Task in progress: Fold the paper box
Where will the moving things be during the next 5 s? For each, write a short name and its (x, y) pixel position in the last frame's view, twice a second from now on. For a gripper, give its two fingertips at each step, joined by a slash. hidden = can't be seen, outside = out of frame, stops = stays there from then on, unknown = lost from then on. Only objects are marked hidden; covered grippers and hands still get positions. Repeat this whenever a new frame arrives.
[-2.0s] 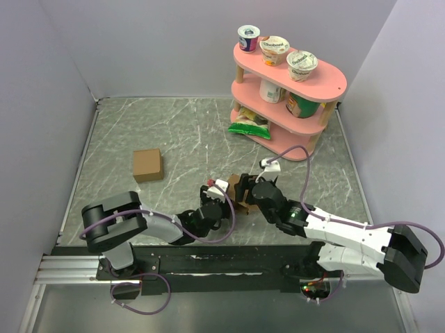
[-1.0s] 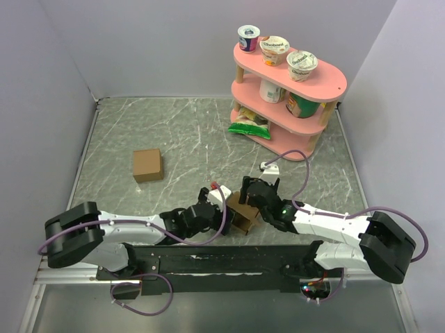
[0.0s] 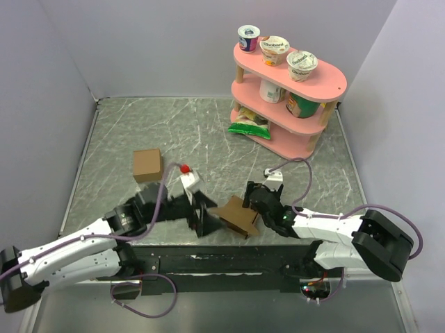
brown paper box: (236, 216) (238, 220) (237, 224) (236, 224) (234, 222) (232, 219) (231, 217) (230, 215) (234, 194) (231, 194) (231, 194)
robot's left gripper: (217, 205)/(226, 223) (216, 203)/(229, 211) (211, 217)/(224, 223) (216, 217)/(224, 220) (216, 215)/(224, 218) (205, 210)/(219, 215) (199, 198)/(212, 204) (199, 198)/(211, 205) (200, 196)/(211, 205) (199, 188)/(212, 196) (202, 182)/(215, 190)
robot's right gripper: (246, 193)/(265, 194) (248, 194)/(266, 195) (248, 195)/(267, 196) (248, 192)/(270, 194) (243, 211)/(260, 214) (241, 205)/(260, 208) (235, 196)/(249, 189) (227, 196)/(230, 194) (231, 189)/(231, 189) (232, 188)/(235, 188) (234, 183)/(245, 181)

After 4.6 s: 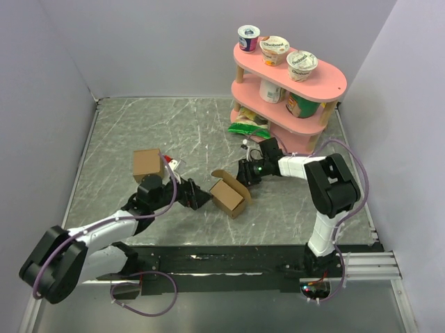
brown paper box: (231, 194) (231, 194) (230, 194) (230, 194) (231, 194) (236, 192) (233, 182) stops
robot's left gripper: (199, 187)/(212, 195) (201, 181)/(214, 188) (206, 165)/(217, 174) (211, 169)/(219, 177) (219, 173)/(221, 176) (224, 178)/(224, 178) (215, 175)/(215, 175) (210, 177)/(210, 177) stops
robot's right gripper: (233, 188)/(237, 187) (236, 180)/(248, 179) (256, 181)/(269, 179) (247, 195)/(257, 192) (245, 190)/(253, 189) (248, 189)/(254, 188) (248, 186)/(262, 185) (245, 176)/(258, 176) (242, 174)/(252, 174) (244, 174)/(248, 173) (244, 177)/(256, 176)

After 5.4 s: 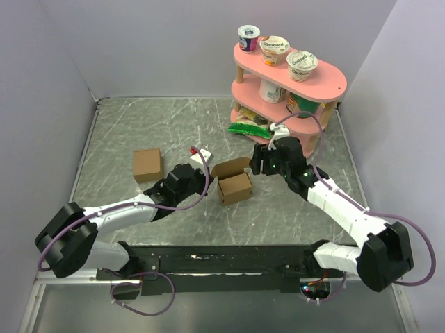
brown paper box: (232, 182) (234, 182) (236, 181) (236, 181) (236, 187) (236, 188) (236, 189) (234, 190) (232, 191) (230, 192) (228, 193)
robot's right gripper: (249, 163)/(265, 161) (243, 162)/(253, 158) (249, 163)/(251, 163) (251, 165)/(251, 165) (253, 172)/(253, 172) (253, 173)/(253, 173) (253, 174)/(253, 174) (251, 175)/(251, 175) (251, 176)/(251, 176) (250, 177)/(250, 177) (248, 182)/(248, 182)

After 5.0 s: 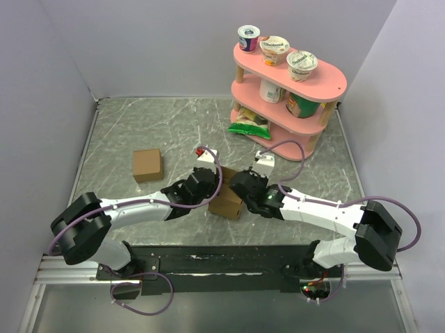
brown paper box: (228, 194) (228, 195) (229, 196) (231, 196) (233, 180) (234, 172) (232, 171) stops
robot's left gripper: (217, 178)/(217, 178) (218, 180)/(218, 180) (215, 183)/(219, 183) (206, 177)/(222, 182) (200, 176)/(214, 182) (208, 160)/(220, 166) (202, 176)/(215, 182) (204, 181)/(215, 187) (210, 179)/(220, 185) (213, 179)/(221, 183) (207, 175)/(221, 184)
robot's right gripper: (248, 183)/(248, 183) (249, 186)/(249, 186) (252, 186)/(252, 186) (255, 186)/(255, 186) (256, 177)/(256, 177) (254, 168)/(254, 168) (239, 170)/(261, 168) (233, 144)/(253, 135) (225, 164)/(237, 155) (222, 165)/(228, 161) (218, 168)/(232, 158)

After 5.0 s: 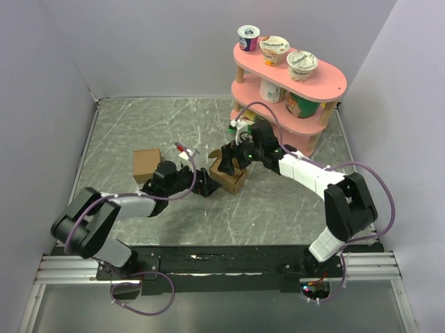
robot's left gripper: (207, 175)/(221, 184) (197, 156)/(211, 163) (203, 151)/(214, 160) (211, 153)/(216, 158) (218, 157)/(219, 157) (221, 156)/(221, 156) (214, 159)/(214, 159) stops
robot's right gripper: (219, 168)/(232, 158) (245, 160)/(262, 151) (251, 175)/(264, 165) (247, 172)/(258, 162) (244, 172)/(255, 161) (241, 170)/(254, 162) (253, 176)/(266, 174) (259, 160)/(271, 157) (249, 158)/(258, 155) (250, 160)/(252, 159) (246, 157)/(246, 157)

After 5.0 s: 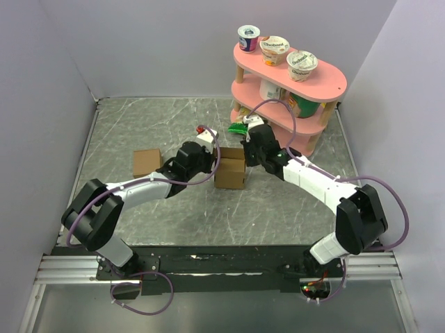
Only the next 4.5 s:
brown paper box: (230, 169) (230, 169) (230, 169) (230, 169) (230, 171) (231, 175) (231, 179) (232, 181) stops
robot's left gripper: (215, 158)/(215, 158) (215, 159)/(215, 159) (215, 160)/(215, 160) (215, 160)/(215, 160) (214, 164)/(214, 164) (216, 169)/(217, 170) (216, 166)/(225, 170) (217, 173)/(221, 174) (219, 170)/(219, 170) (221, 167)/(221, 167)
robot's right gripper: (246, 157)/(246, 157) (246, 156)/(246, 156) (245, 157)/(245, 157) (244, 156)/(244, 156) (243, 164)/(243, 164) (246, 172)/(246, 172) (248, 171)/(248, 171) stops

